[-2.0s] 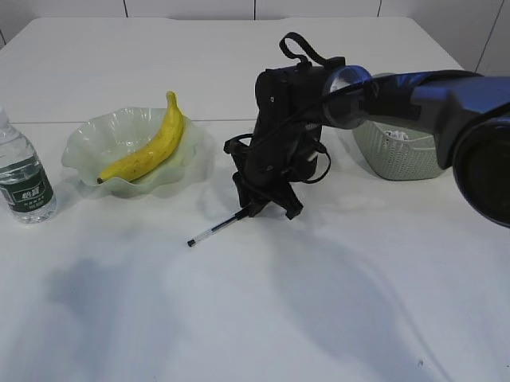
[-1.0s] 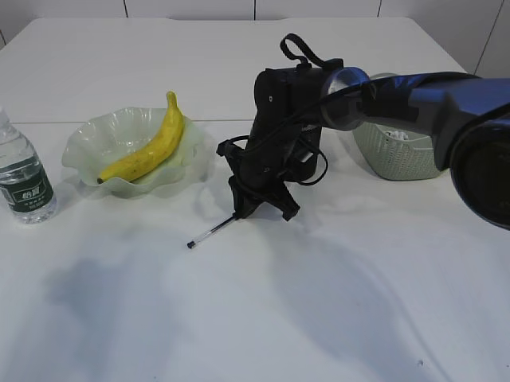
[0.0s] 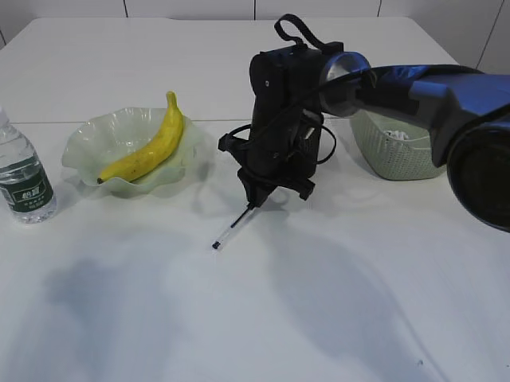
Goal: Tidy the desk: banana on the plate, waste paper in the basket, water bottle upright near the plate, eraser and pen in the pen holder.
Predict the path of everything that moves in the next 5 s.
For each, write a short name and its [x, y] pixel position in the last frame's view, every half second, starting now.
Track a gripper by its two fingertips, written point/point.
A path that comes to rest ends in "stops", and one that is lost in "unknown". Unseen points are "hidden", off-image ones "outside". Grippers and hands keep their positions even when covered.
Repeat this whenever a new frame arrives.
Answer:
clear pen with black cap: [241, 216] [247, 197] [252, 178] [255, 160] [250, 142] [248, 118] [244, 91] [252, 75] [256, 57] [253, 33] [266, 18]
robot's right gripper: [257, 198]/[260, 200] [259, 194]/[263, 195] [257, 177]/[261, 178] [256, 140]/[260, 141] [248, 119]/[252, 119] [246, 96]/[250, 95] [243, 56]/[247, 55] [243, 48]/[247, 47] [242, 24]/[246, 23] outside outside

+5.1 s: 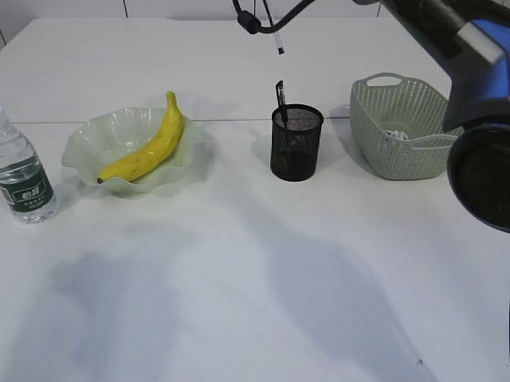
clear pen with black cap: [270, 15] [274, 4] [280, 1] [284, 4] [288, 7] [295, 16] [292, 10] [286, 4] [287, 2] hidden hidden

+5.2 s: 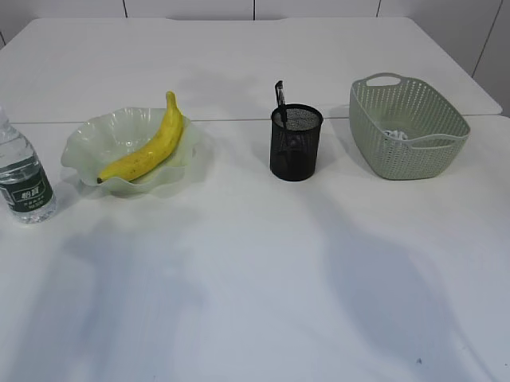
clear pen with black cap: hidden hidden hidden hidden hidden hidden hidden [410, 2] [375, 6] [341, 28] [319, 37]
robot's right gripper: outside outside outside outside outside outside outside outside outside [336, 15]/[340, 14] [323, 18]/[327, 17]

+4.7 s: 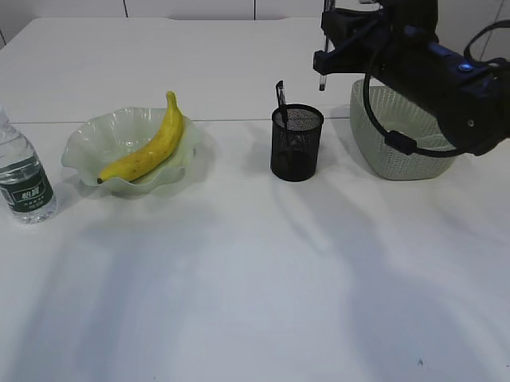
clear pen with black cap: [327, 38] [312, 36] [307, 61] [304, 80] [300, 91] [298, 97] [299, 94] [299, 96] [296, 107] [292, 124] [292, 124]
robot's right gripper: [331, 22]/[335, 21] [317, 20]/[321, 20] [310, 51]/[314, 50] [305, 70]/[308, 69] [300, 86]/[303, 85] [299, 88]/[302, 87] [300, 85]/[304, 84] [299, 86]/[304, 84] [297, 84]/[304, 82] [299, 78]/[310, 74] [314, 29]/[327, 25]

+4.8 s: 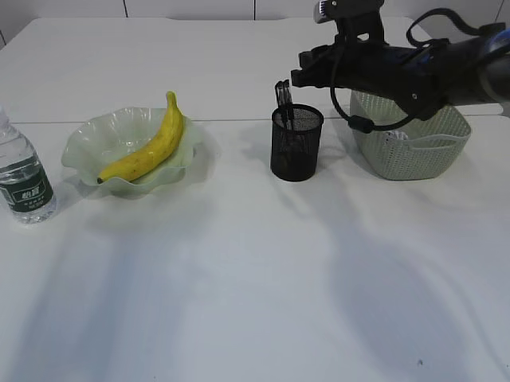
robot's right gripper: [306, 62]/[318, 59] outside outside outside outside stops

